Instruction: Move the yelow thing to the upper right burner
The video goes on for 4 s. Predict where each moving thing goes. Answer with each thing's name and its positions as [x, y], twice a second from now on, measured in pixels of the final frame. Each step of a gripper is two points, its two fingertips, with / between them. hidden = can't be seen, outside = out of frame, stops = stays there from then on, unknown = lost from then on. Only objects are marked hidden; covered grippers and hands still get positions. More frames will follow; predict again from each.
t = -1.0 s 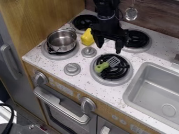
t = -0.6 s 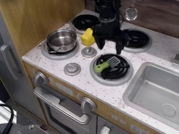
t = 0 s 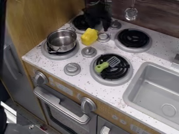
yellow toy pepper: [89, 37] [89, 37] [89, 37] [93, 36] [107, 32] [124, 38] [132, 37] [133, 37] [134, 37]
black robot gripper: [91, 27]/[106, 30] [83, 30]/[96, 35] [79, 39]/[91, 45] [84, 40]/[96, 45] [98, 34]/[111, 39] [116, 41]/[129, 46] [123, 41]/[136, 46] [122, 40]/[136, 44] [122, 39]/[136, 43]

